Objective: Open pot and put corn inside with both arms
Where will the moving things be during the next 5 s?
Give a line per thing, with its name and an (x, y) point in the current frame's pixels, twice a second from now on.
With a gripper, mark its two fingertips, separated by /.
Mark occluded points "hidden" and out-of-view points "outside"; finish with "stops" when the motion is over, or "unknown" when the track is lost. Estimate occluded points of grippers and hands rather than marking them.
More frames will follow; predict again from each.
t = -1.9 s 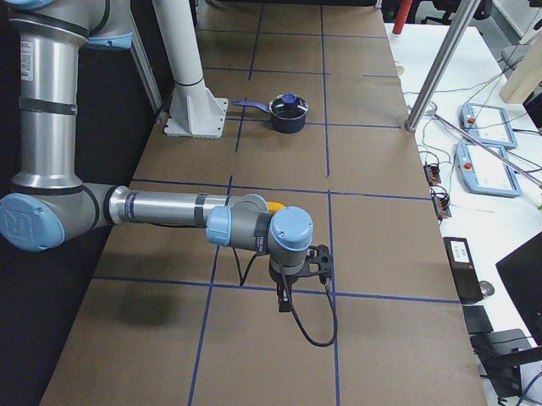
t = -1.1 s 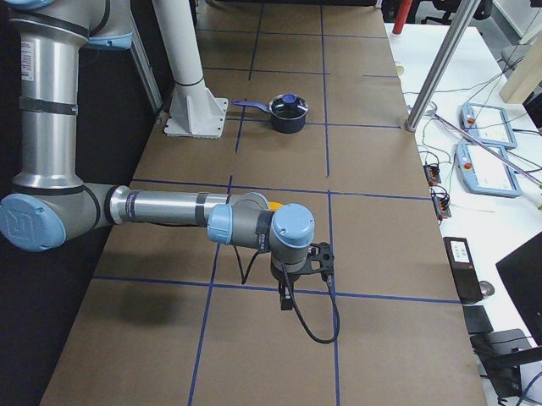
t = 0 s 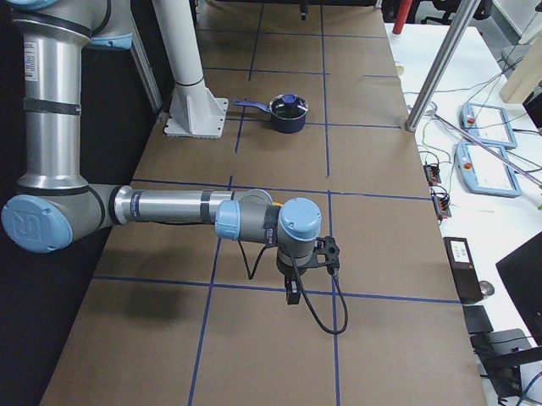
glass lid with blue knob: (289, 105) (289, 105) (289, 105) (288, 105) (287, 105) (286, 106) (290, 97) (295, 84) (295, 81) (291, 86) (287, 91)
robot's left gripper: (305, 13)/(303, 20) (293, 52)/(296, 60) (294, 74)/(296, 84) (292, 88)/(294, 100) (290, 93)/(292, 105) (287, 97)/(288, 105) (284, 95)/(285, 103) (294, 79)/(295, 87) (298, 63)/(297, 70) (292, 79)/(292, 86) (289, 83)/(288, 90)

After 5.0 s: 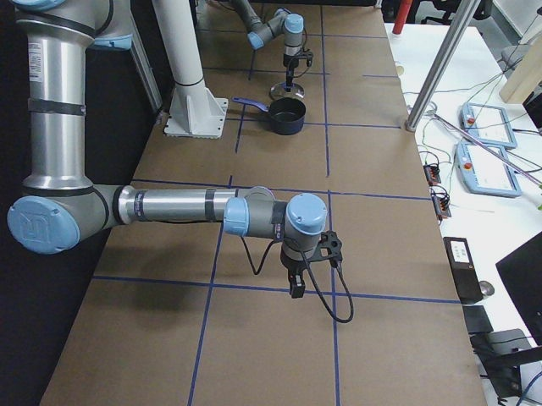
yellow corn cob: hidden hidden hidden (268, 207) (268, 207) (270, 203) (274, 189) (278, 174) (281, 157) (283, 138) (285, 119)
robot's left gripper: (289, 83)/(288, 90) (299, 60)/(296, 70) (313, 15)/(307, 24) outside outside stops
robot's right gripper: (289, 262)/(293, 292) (292, 256)/(298, 285) (294, 229)/(301, 257) (291, 197)/(295, 221) (282, 193)/(282, 214) (274, 192)/(272, 211) (271, 203)/(270, 216) (272, 191)/(271, 199) (293, 136)/(293, 143) (298, 105)/(298, 111) (294, 100)/(294, 106)

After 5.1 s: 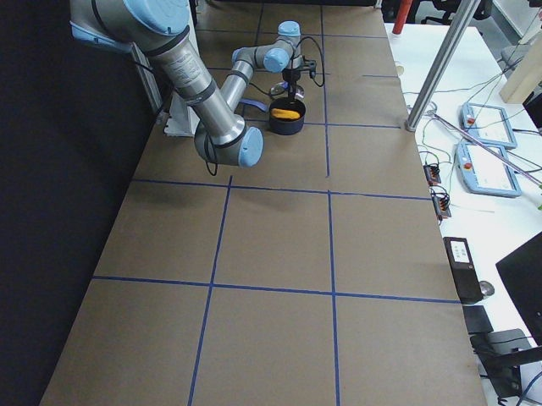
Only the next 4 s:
robot's right gripper: (293, 98)/(293, 107) (304, 100)/(304, 113) (336, 141)/(343, 159) (323, 210)/(335, 233) (277, 262)/(283, 291) (271, 267)/(275, 296) stops

